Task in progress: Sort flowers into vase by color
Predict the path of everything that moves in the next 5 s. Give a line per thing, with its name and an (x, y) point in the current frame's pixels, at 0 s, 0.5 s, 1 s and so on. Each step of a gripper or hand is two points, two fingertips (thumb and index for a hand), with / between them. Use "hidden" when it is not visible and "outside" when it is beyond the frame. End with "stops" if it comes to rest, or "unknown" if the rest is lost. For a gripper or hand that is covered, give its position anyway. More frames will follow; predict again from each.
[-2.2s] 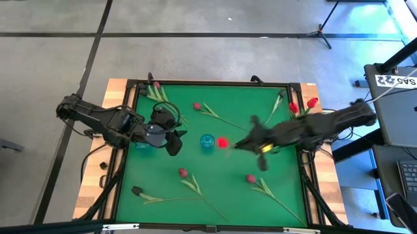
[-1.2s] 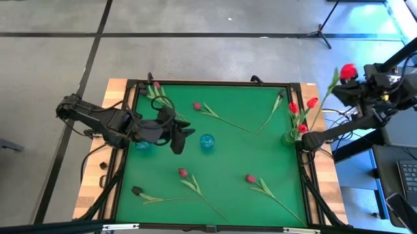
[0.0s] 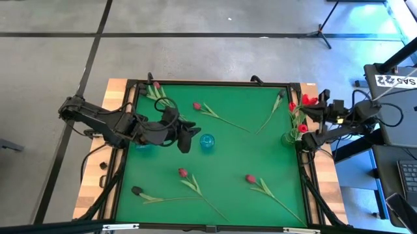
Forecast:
red tulip: (300, 115) (299, 119) (301, 124) (296, 122) stops
robot's left gripper: (196, 124)/(201, 129) (198, 131)/(202, 136) (201, 121)/(205, 125) (203, 108)/(207, 112) (200, 98)/(206, 101) (173, 95)/(180, 97) (170, 97)/(176, 96) (159, 96)/(165, 92) (145, 98)/(150, 93) (147, 98)/(150, 94) (154, 98)/(156, 93)
robot's right gripper: (300, 108)/(300, 108) (298, 118)/(298, 117) (303, 121)/(303, 118) (310, 122)/(310, 109) (322, 100)/(323, 84) (307, 89)/(313, 74) (286, 86)/(296, 74) (272, 86)/(281, 73) (264, 80)/(273, 67) stops

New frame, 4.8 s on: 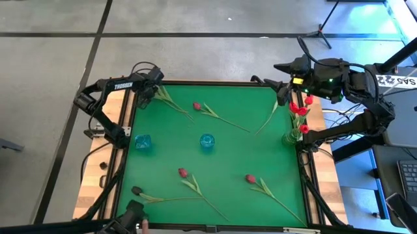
black tulip: (163, 99) (166, 99) (166, 97) (166, 96) (171, 98) (178, 102) (189, 105) (198, 116) (197, 122) (191, 129) (190, 139)
robot's left gripper: (150, 99)/(153, 94) (151, 97)/(153, 92) (151, 100)/(152, 97) (153, 87)/(153, 87) (175, 87)/(175, 87) (183, 97)/(183, 97) (193, 97)/(193, 97) (203, 109)/(203, 109) (203, 115)/(204, 118) (195, 111)/(198, 118) (182, 84)/(188, 87)
robot's right gripper: (264, 80)/(274, 67) (266, 77)/(276, 64) (266, 77)/(276, 65) (267, 77)/(278, 65) (266, 73)/(277, 59) (254, 80)/(260, 63) (254, 78)/(260, 62) (254, 78)/(260, 63) (254, 81)/(260, 66) (262, 78)/(269, 64) (267, 75)/(275, 63)

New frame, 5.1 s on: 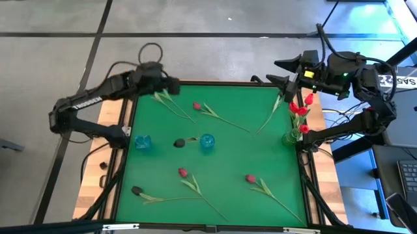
black tulip: (163, 102) (163, 102) (163, 102) (163, 102) (163, 102) (163, 102) (163, 102) (164, 96) (173, 86) (184, 84) (197, 95)
hand on the left: outside outside (139, 229)/(132, 230) (137, 228)/(131, 229) (140, 226)/(133, 229) (145, 224)/(137, 227) (147, 224)/(140, 227) outside outside outside outside
robot's left gripper: (172, 79)/(179, 81) (154, 85)/(160, 81) (145, 92)/(151, 86) (144, 92)/(149, 86) (144, 92)/(148, 86) (149, 100)/(153, 94) (153, 100)/(156, 95) (156, 90)/(156, 90) (167, 70)/(167, 70) (182, 76)/(182, 76) (200, 91)/(200, 91)
robot's right gripper: (267, 76)/(275, 63) (267, 74)/(276, 62) (249, 72)/(253, 65) (247, 72)/(257, 57) (248, 72)/(256, 58) (250, 78)/(259, 63) (252, 75)/(262, 60) (258, 69)/(269, 54) (261, 66)/(270, 49) (260, 71)/(267, 52) (260, 72)/(266, 54)

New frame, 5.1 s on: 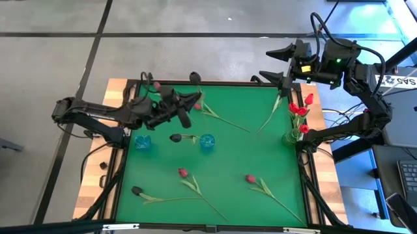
black tulip: (199, 98) (205, 107) (209, 113) (207, 116) (201, 115) (197, 113) (195, 109) (202, 112) (206, 115) (211, 115) (210, 116)
robot's left gripper: (201, 94)/(201, 94) (206, 103)/(206, 103) (211, 108)/(211, 108) (215, 117)/(215, 117) (203, 111)/(205, 118) (186, 90)/(188, 96) (191, 96)/(193, 102) (202, 99)/(202, 102) (207, 106)/(207, 106) (215, 105)/(215, 106) (219, 113)/(219, 113)
robot's right gripper: (260, 72)/(266, 54) (260, 69)/(268, 52) (260, 70)/(269, 54) (257, 73)/(266, 56) (258, 78)/(266, 64) (272, 62)/(288, 61) (279, 58)/(295, 60) (286, 59)/(302, 59) (288, 60)/(303, 60) (294, 65)/(309, 65) (298, 67)/(314, 67)

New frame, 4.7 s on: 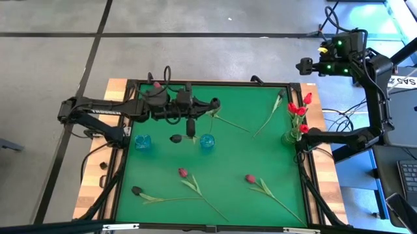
black tulip: (213, 115) (209, 117) (204, 119) (200, 121) (195, 122) (189, 125) stops
robot's left gripper: (215, 108)/(215, 108) (217, 114)/(218, 114) (208, 118)/(208, 121) (196, 111)/(197, 117) (188, 115)/(189, 121) (178, 120)/(179, 126) (171, 126)/(172, 132) (162, 133)/(164, 139) (156, 112)/(158, 118) (158, 99)/(160, 105) (160, 101)/(161, 107)
robot's right gripper: (297, 66)/(313, 66) (299, 68)/(315, 68) (299, 69)/(315, 69) (298, 69)/(314, 69) (298, 70)/(314, 69) (293, 74)/(308, 74) (286, 76)/(300, 77) (287, 73)/(302, 75) (269, 61)/(283, 66) (258, 64)/(272, 69) (272, 72)/(286, 78)

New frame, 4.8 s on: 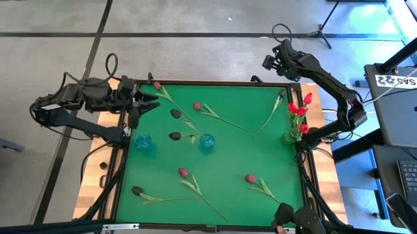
black tulip: (274, 110) (274, 110) (274, 110) (274, 111) (271, 109) (265, 87) (256, 60) (245, 55) (230, 83) (212, 112) (205, 123)
robot's left gripper: (158, 99)/(160, 105) (161, 103)/(163, 109) (162, 101)/(163, 106) (162, 99)/(163, 104) (161, 97)/(163, 102) (161, 97)/(163, 102) (161, 95)/(162, 101) (162, 99)/(162, 105) (166, 103)/(163, 110) (175, 110)/(172, 118) (166, 119)/(164, 126)
robot's right gripper: (270, 65)/(283, 72) (274, 82)/(288, 87) (271, 94)/(285, 100) (275, 107)/(282, 110) (275, 105)/(278, 106) (268, 81)/(268, 82) (259, 52)/(259, 52) (244, 50)/(244, 50) (227, 85)/(227, 85) (209, 115)/(209, 115) (198, 118)/(198, 118)

